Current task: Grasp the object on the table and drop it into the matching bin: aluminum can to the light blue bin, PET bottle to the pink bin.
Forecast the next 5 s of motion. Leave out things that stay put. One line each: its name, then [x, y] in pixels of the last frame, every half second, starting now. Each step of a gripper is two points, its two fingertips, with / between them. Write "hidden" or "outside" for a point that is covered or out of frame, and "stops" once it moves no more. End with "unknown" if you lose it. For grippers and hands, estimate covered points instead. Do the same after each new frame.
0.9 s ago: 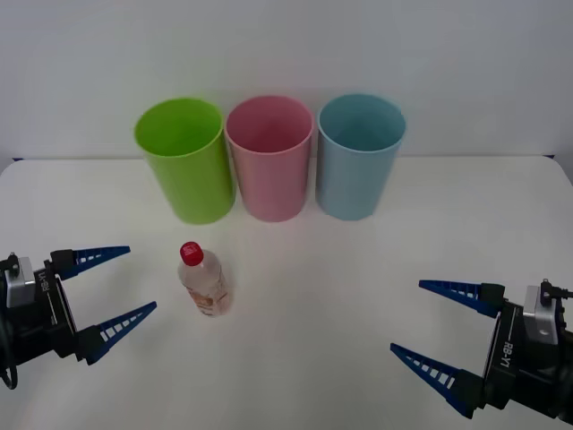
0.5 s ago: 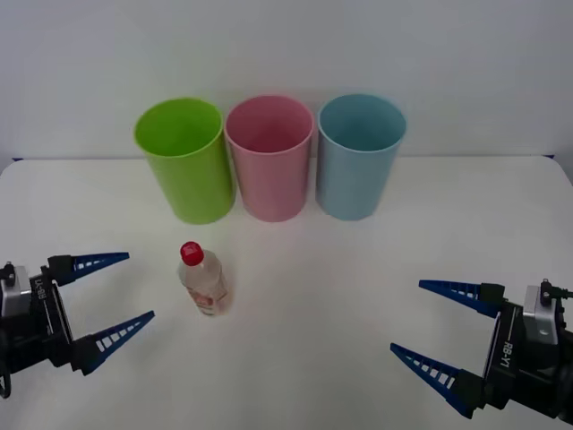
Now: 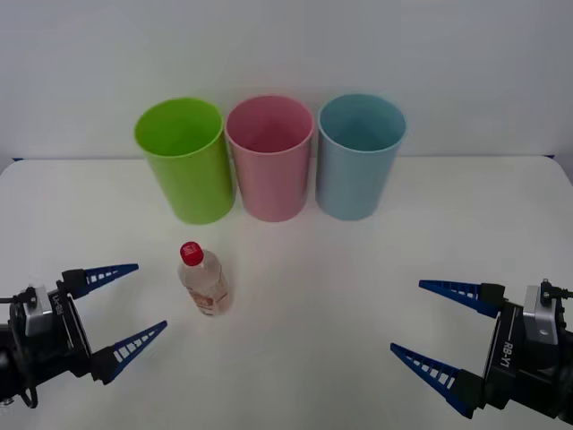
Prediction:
clear PET bottle with red cap: [204, 281] [204, 281] [204, 281] [204, 281] [203, 280] [203, 273] [202, 214] [210, 147] [219, 91] [231, 67] [244, 65]
robot's left gripper: [162, 323]/[137, 269] [188, 315]/[160, 268] [214, 308]/[185, 264] [229, 301]/[202, 259] [220, 283]/[210, 268] [222, 277]/[215, 266] [220, 219]/[211, 208] [225, 154]/[215, 143] [237, 93]/[226, 84] [250, 62]/[239, 54] [262, 64]/[251, 56]

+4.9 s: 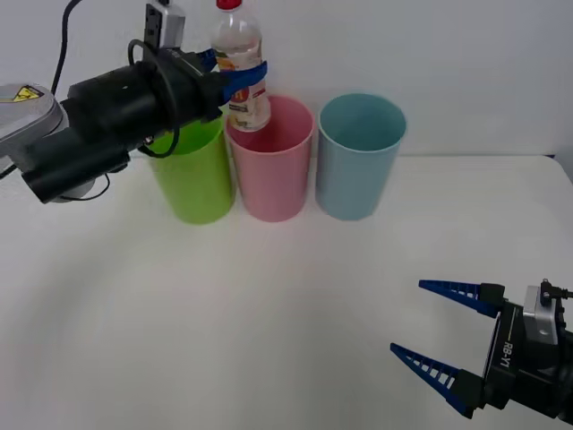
clear PET bottle with red cap: [242, 65] [248, 64] [261, 110] [271, 147] [271, 155] stops
robot's left gripper: [258, 63]/[247, 55] [265, 62]/[254, 55] [272, 65]/[253, 54] [293, 73]/[250, 48] [296, 74]/[255, 49] [277, 108]/[246, 77] [219, 154]/[199, 113] [177, 214]/[163, 169] [167, 258]/[149, 208] [175, 289]/[153, 239] [184, 320]/[162, 265]

